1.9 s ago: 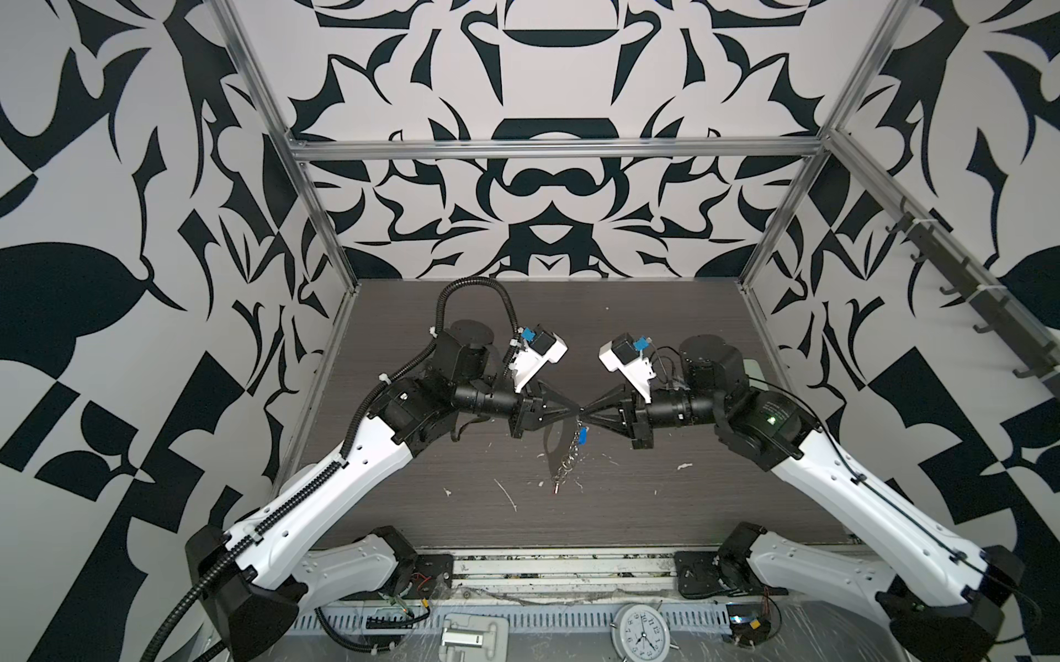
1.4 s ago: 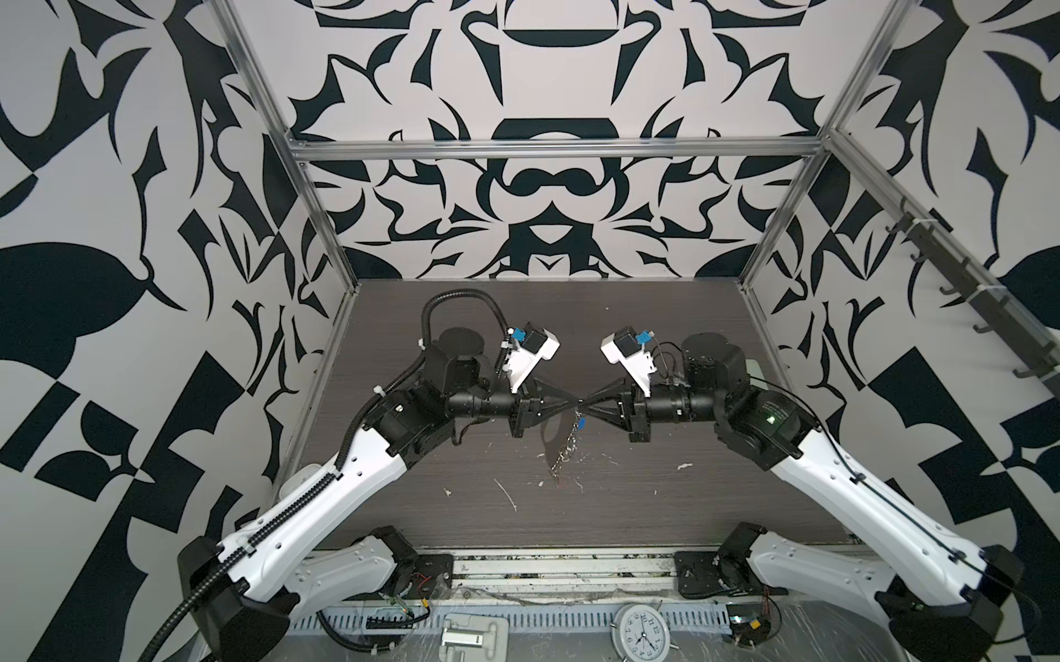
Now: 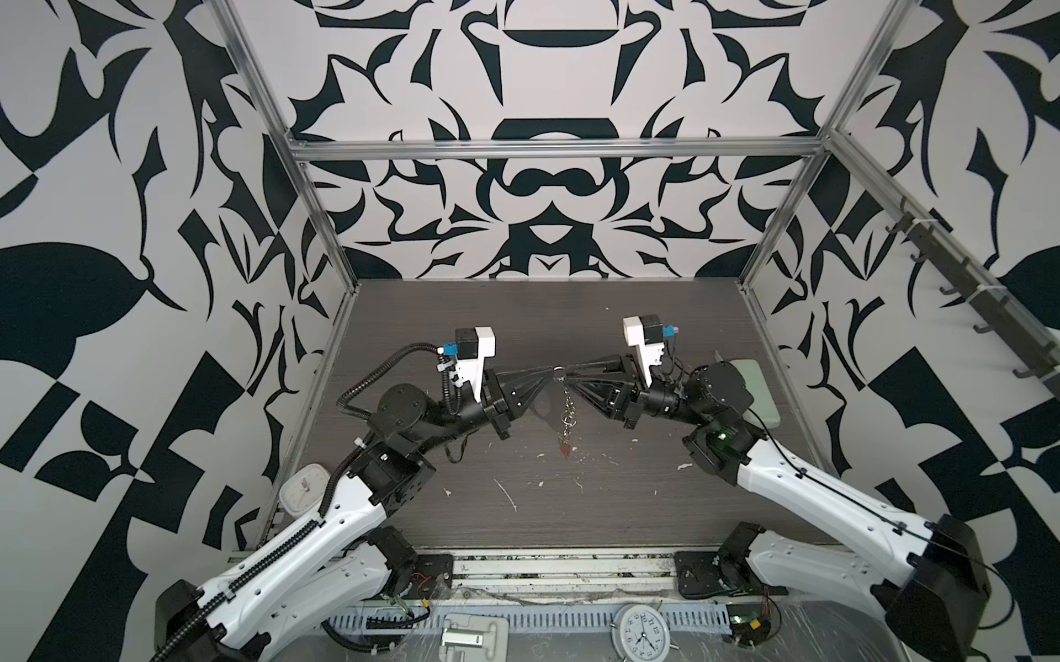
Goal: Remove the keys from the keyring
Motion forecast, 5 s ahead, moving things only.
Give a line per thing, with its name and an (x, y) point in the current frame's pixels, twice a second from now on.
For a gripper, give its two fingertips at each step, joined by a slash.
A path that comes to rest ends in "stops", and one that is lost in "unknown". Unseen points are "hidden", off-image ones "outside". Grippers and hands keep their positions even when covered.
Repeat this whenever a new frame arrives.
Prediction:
keyring with metal plate, chain and red tag: (558, 410) (558, 410) (565, 413) (574, 425) (566, 449) (559, 467) (562, 463) (557, 440) (550, 414) (549, 420) (551, 430)
blue-capped key: (568, 394) (567, 394) (574, 398) (585, 412) (581, 435) (574, 448) (577, 441) (570, 423) (559, 402) (559, 403) (564, 416)
robot's left gripper: (553, 371)/(553, 371) (554, 371)/(554, 371) (551, 371)/(556, 380) (557, 390)/(564, 405) (566, 409)/(571, 420) (567, 418)/(570, 427) (570, 424)/(571, 429) (569, 415)/(569, 415) (550, 384)/(550, 384) (551, 384)/(551, 384) (556, 395)/(556, 395)
robot's right gripper: (567, 380)/(566, 370) (566, 378)/(565, 371) (564, 378)/(564, 378) (580, 399)/(580, 398) (577, 418)/(577, 418) (576, 428)/(576, 427) (576, 428)/(576, 428) (575, 417)/(576, 411) (582, 409)/(586, 393) (576, 400)/(581, 381) (575, 403)/(578, 384)

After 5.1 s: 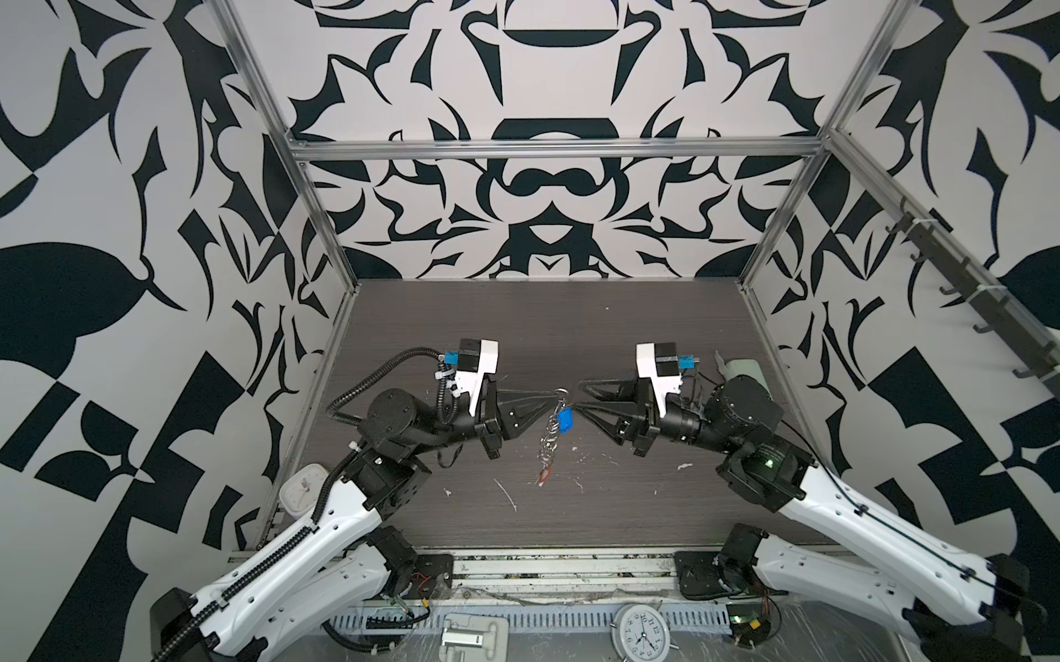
keyring with metal plate, chain and red tag: (552, 432) (556, 422) (550, 415) (556, 409) (563, 411) (563, 424) (563, 434) (566, 435) (568, 442) (571, 453) (563, 460)
blue-capped key: (565, 419) (565, 409) (560, 397) (564, 397) (569, 400) (571, 416) (573, 428) (573, 425) (575, 430) (579, 441) (576, 449)
robot's left gripper: (557, 397)/(557, 397) (553, 389)/(553, 389) (551, 379)/(551, 379) (559, 382)/(559, 382) (557, 380)/(557, 380) (562, 404)/(562, 404) (565, 410)/(565, 410) (562, 411)/(562, 411) (561, 410)/(561, 411) (548, 396)/(556, 408) (561, 419)/(565, 427)
robot's right gripper: (575, 405)/(578, 385) (578, 402)/(582, 383) (573, 389)/(579, 374) (579, 384)/(586, 373) (586, 373)/(594, 360) (583, 388)/(582, 375) (567, 412)/(565, 400) (569, 409)/(568, 399) (568, 407)/(568, 406) (577, 415)/(577, 415) (577, 427)/(577, 427)

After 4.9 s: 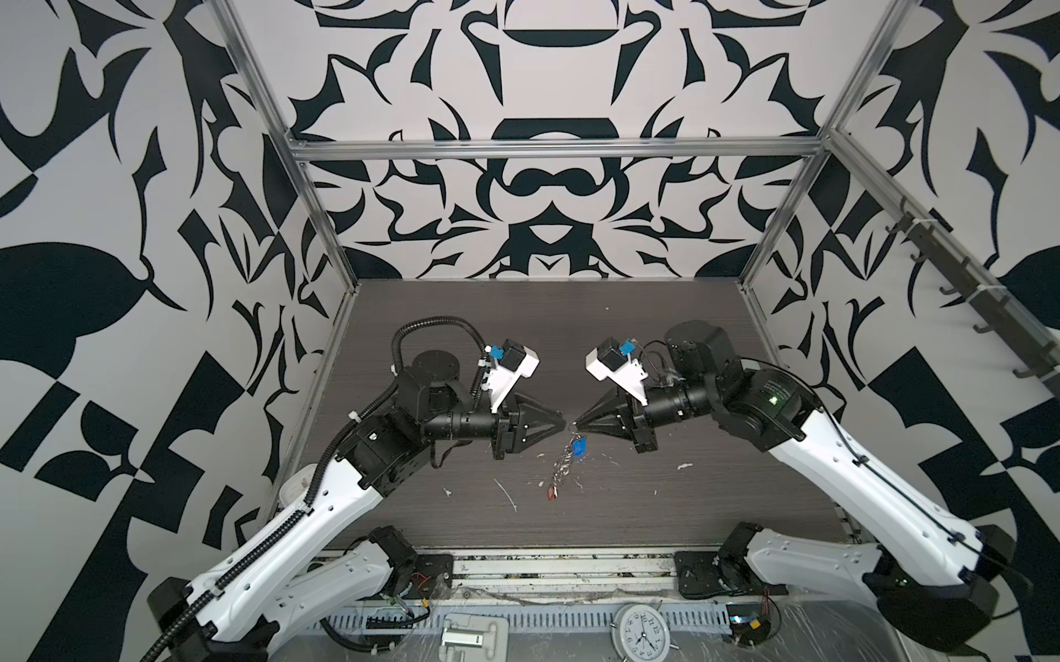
keyring with metal plate, chain and red tag: (565, 458) (556, 467) (559, 451) (561, 435) (563, 419) (567, 428) (561, 438) (561, 444) (576, 438) (568, 439) (561, 441)
blue-capped key: (578, 447) (570, 457) (570, 441) (571, 426) (571, 410) (576, 412) (574, 418) (575, 425) (581, 427) (577, 427) (572, 427)
robot's left gripper: (560, 416)/(564, 425) (566, 426)/(569, 433) (568, 433)/(568, 434) (570, 429)/(570, 429) (565, 391)/(565, 391) (566, 389)/(566, 389) (565, 398)/(565, 398) (567, 408)/(567, 408) stops
robot's right gripper: (578, 427)/(578, 427) (570, 432)/(570, 432) (571, 430)/(571, 429) (573, 423)/(574, 408) (579, 400)/(584, 385) (565, 408)/(570, 393) (590, 411)/(594, 393) (587, 407)/(592, 389) (582, 412)/(586, 393) (577, 425)/(581, 405) (569, 432)/(574, 408)

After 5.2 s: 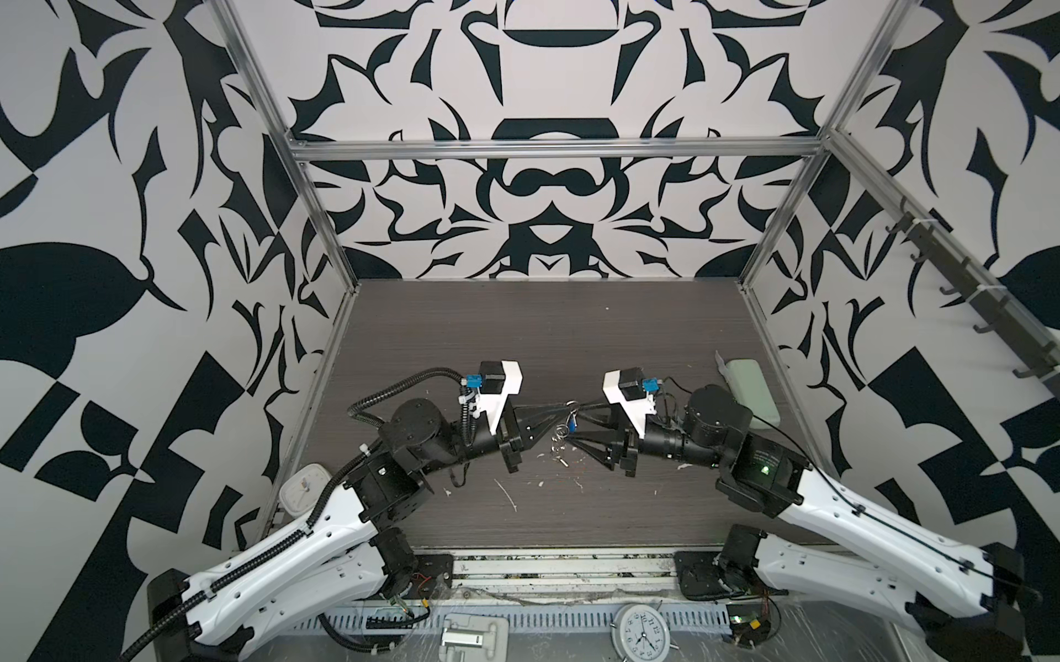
robot's right gripper: (565, 435)/(570, 412) (574, 432)/(581, 409) (573, 414)/(580, 392) (577, 424)/(584, 402) (571, 426)/(577, 406) (569, 425)/(573, 411) (578, 416)/(579, 414) (580, 415)/(581, 414) (573, 415)/(574, 414) (579, 413)/(579, 412) (583, 413)/(583, 412)

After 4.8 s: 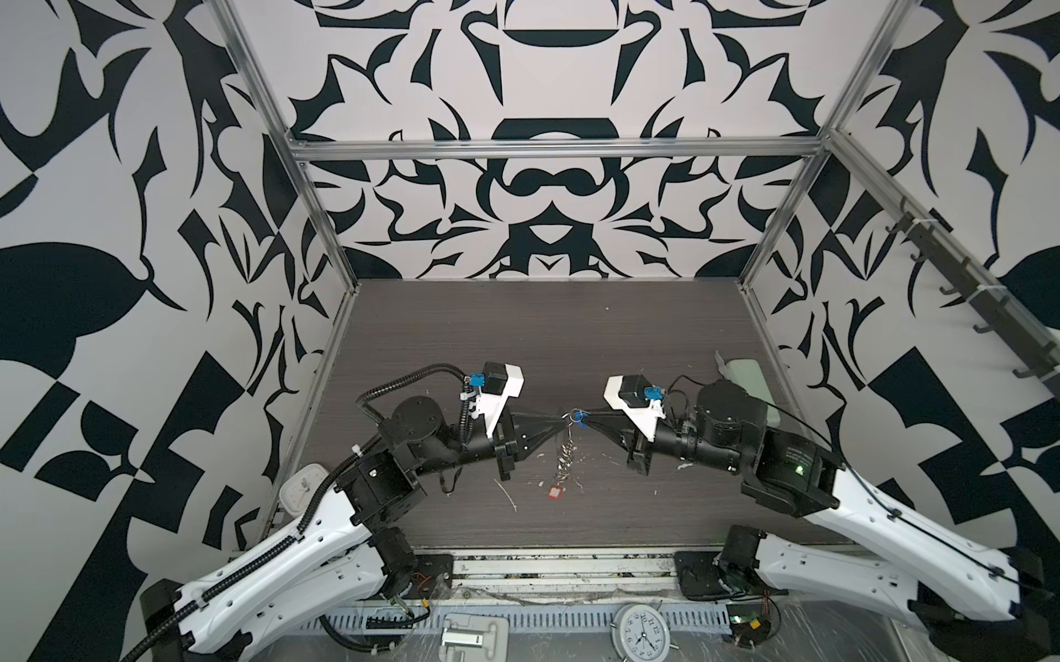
blue-capped key: (580, 417) (575, 415) (572, 413) (570, 411) (571, 408) (572, 408) (571, 408) (567, 408) (563, 409) (561, 418) (562, 431)

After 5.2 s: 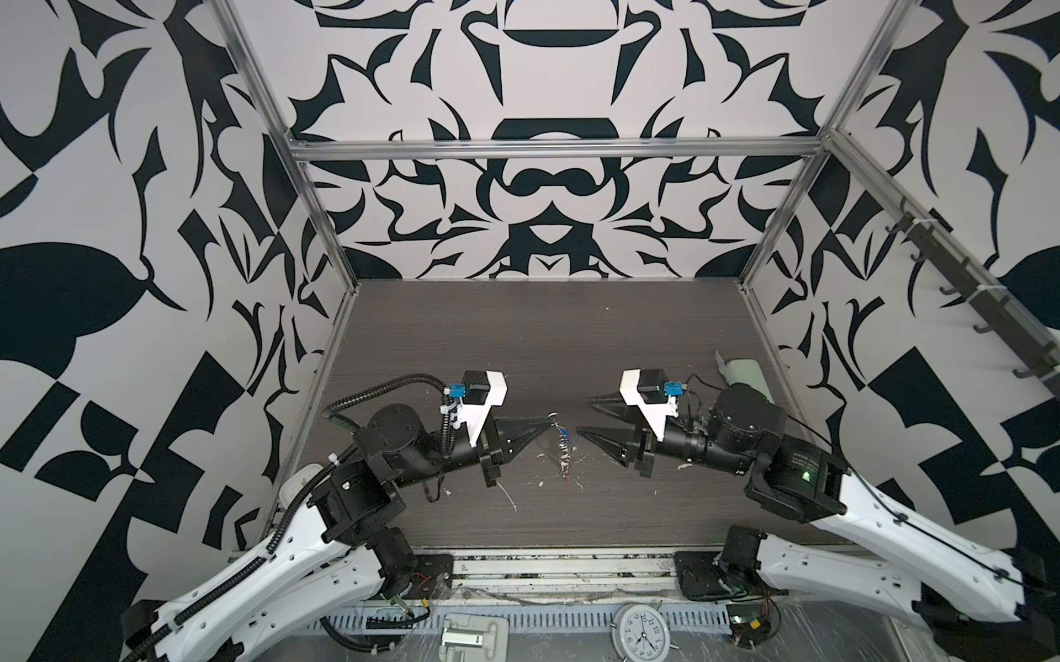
keyring with metal plate, chain and red tag: (555, 447) (556, 453) (552, 455) (559, 459) (567, 466) (566, 468) (563, 467) (565, 460) (556, 449) (561, 449) (565, 455)
blue-capped key: (563, 435) (565, 440) (561, 440) (568, 445) (575, 452) (574, 456) (571, 457) (571, 445) stops
robot's left gripper: (550, 422)/(550, 422) (551, 424)/(551, 424) (550, 423)/(550, 423) (539, 414)/(549, 436) (562, 428)/(568, 446) (566, 440)/(567, 445) (564, 439)/(565, 442) (560, 431)/(560, 431) (556, 418)/(556, 418) stops
robot's right gripper: (577, 427)/(584, 403) (557, 423)/(561, 403) (554, 422)/(556, 414) (566, 428)/(566, 427) (569, 436)/(569, 435) (567, 438)/(567, 438) (565, 436)/(565, 436) (566, 434)/(570, 415) (565, 421)/(570, 400) (559, 422)/(562, 404) (559, 417)/(560, 415)

